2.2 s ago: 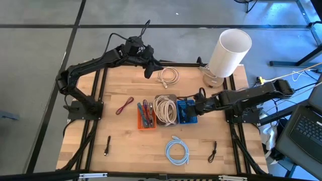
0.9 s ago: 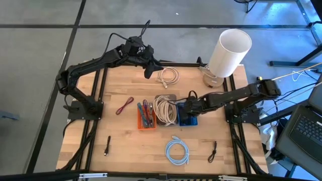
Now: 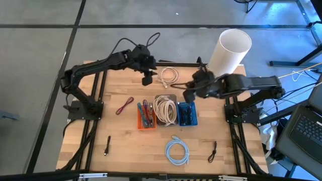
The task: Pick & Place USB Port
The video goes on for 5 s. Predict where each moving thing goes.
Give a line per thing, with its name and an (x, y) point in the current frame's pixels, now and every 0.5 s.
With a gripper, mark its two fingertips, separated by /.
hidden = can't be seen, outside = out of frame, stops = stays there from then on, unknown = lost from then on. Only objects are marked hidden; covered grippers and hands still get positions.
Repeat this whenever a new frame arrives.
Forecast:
white coiled cable: (169, 76) (169, 76) (170, 76) (170, 75) (170, 71) (168, 70) (164, 88) (161, 106) (179, 98) (192, 80) (189, 80)
robot's left gripper: (157, 70)/(157, 74) (159, 75)/(162, 77) (158, 75)/(163, 77) (159, 76)/(164, 78) (162, 70)/(163, 70) (161, 56)/(162, 57) (162, 74)/(162, 75) (160, 94)/(160, 94) (176, 86)/(176, 87) (189, 68)/(189, 69) (187, 67)/(186, 67)
robot's right gripper: (185, 85)/(188, 83) (189, 76)/(191, 74) (190, 80)/(193, 77) (191, 80)/(193, 77) (191, 80)/(194, 77) (191, 80)/(194, 77) (196, 75)/(199, 72) (198, 74)/(200, 72) (193, 76)/(196, 73) (202, 74)/(203, 70) (207, 76)/(209, 71)

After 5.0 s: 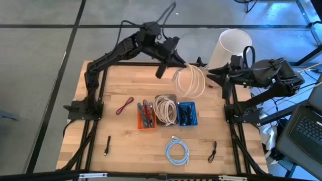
white coiled cable: (189, 80) (187, 73) (188, 70) (189, 69) (191, 66) (207, 68) (187, 96) (169, 108) (163, 108) (163, 108) (172, 105)
gray basket: (166, 110) (166, 110) (166, 110) (166, 110) (166, 110) (166, 110) (166, 110) (166, 110) (165, 110) (165, 110) (173, 107)
robot's left gripper: (187, 67)/(186, 67) (185, 59)/(185, 59) (186, 55)/(186, 55) (188, 53)/(188, 53) (188, 55)/(188, 56) (162, 40)/(162, 46) (146, 44)/(147, 49) stops
robot's right gripper: (207, 76)/(209, 71) (200, 84)/(200, 74) (188, 91)/(188, 81) (182, 89)/(181, 79) (178, 83)/(178, 81) (195, 77)/(195, 76) (174, 106)/(174, 106) (167, 114)/(167, 113) (157, 115)/(157, 114) (155, 115)/(157, 114) (162, 112)/(165, 110)

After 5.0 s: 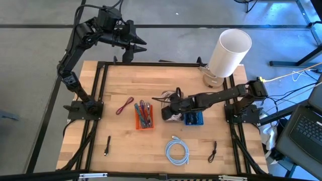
gray basket: (173, 107) (174, 106) (174, 106) (174, 106) (174, 106) (174, 106) (174, 106) (174, 106) (174, 106) (168, 106) (166, 106)
blue basket: (193, 113) (194, 114) (194, 114) (194, 114) (194, 114) (194, 114) (194, 114) (194, 114) (194, 114) (189, 114) (187, 114)
robot's left gripper: (146, 45)/(146, 50) (146, 45)/(146, 50) (146, 45)/(146, 50) (138, 50)/(139, 55) (138, 52)/(138, 57) (130, 78)/(131, 81) (111, 88)/(112, 89) (118, 101)/(118, 101) (120, 106)/(120, 106) (124, 106)/(124, 106) (128, 106)/(128, 106)
robot's right gripper: (162, 112)/(165, 110) (168, 108)/(171, 106) (168, 111)/(172, 109) (173, 110)/(177, 109) (182, 103)/(186, 101) (206, 107)/(208, 106) (214, 106)/(215, 106) (211, 113)/(211, 113) (204, 112)/(204, 112) (196, 112)/(196, 112) (197, 112)/(197, 112)

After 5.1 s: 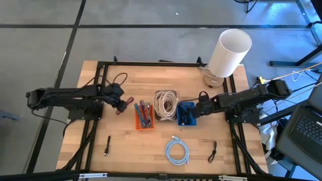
black bundled cable: (107, 146) (107, 146) (107, 146) (107, 146) (107, 146) (107, 146) (108, 146) (109, 144) (118, 130) (136, 103) (153, 87)
robot's left gripper: (126, 108)/(126, 108) (133, 113)/(133, 113) (132, 114)/(132, 114) (119, 113)/(119, 113) (113, 141)/(114, 141) (107, 140)/(111, 141) (107, 142)/(111, 143) (110, 143)/(111, 144) (124, 131)/(124, 131) (134, 103)/(134, 103) (153, 83)/(153, 83)
robot's right gripper: (198, 112)/(198, 112) (203, 103)/(203, 103) (205, 102)/(205, 102) (206, 103)/(206, 103) (206, 105)/(206, 105) (205, 106)/(205, 106) (205, 106)/(205, 106) (205, 106)/(205, 106) (204, 106)/(204, 106) (194, 99)/(194, 99) (190, 86)/(190, 86)

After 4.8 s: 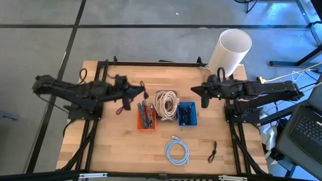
black bundled cable: (144, 90) (166, 81) (180, 77) (183, 78) (183, 79) (186, 84) (189, 90) (188, 104) (186, 113) stops
robot's left gripper: (144, 90)/(144, 90) (166, 80)/(165, 80) (180, 75)/(180, 76) (185, 76)/(185, 77) (185, 77)/(185, 77) (185, 77)/(185, 78) (173, 61)/(173, 65) (148, 57)/(149, 59) (142, 63)/(143, 65) stops
robot's right gripper: (191, 89)/(191, 89) (190, 85)/(190, 85) (188, 87)/(189, 82) (188, 85)/(189, 80) (181, 82)/(182, 78) (181, 78)/(182, 78) (193, 82)/(193, 81) (187, 102)/(188, 102) (187, 114)/(187, 114) (185, 116)/(186, 116) (184, 115)/(188, 115)

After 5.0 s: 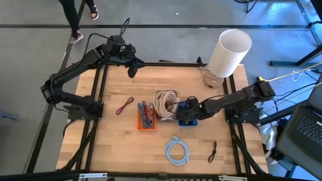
red bundled cable: (125, 106) (125, 106) (125, 106) (125, 106) (125, 106) (125, 106) (125, 105) (129, 101) (140, 91) (145, 94) (146, 102)
robot's left gripper: (144, 63)/(145, 66) (141, 68)/(142, 71) (130, 80)/(132, 82) (122, 99)/(123, 100) (124, 102)/(126, 104) (122, 105)/(124, 107) (123, 106)/(125, 108) (127, 103)/(127, 103) (141, 89)/(141, 90) (144, 87)/(143, 87) (148, 102)/(148, 102)
robot's right gripper: (184, 115)/(188, 115) (190, 98)/(194, 98) (203, 81)/(207, 79) (206, 77)/(210, 75) stops

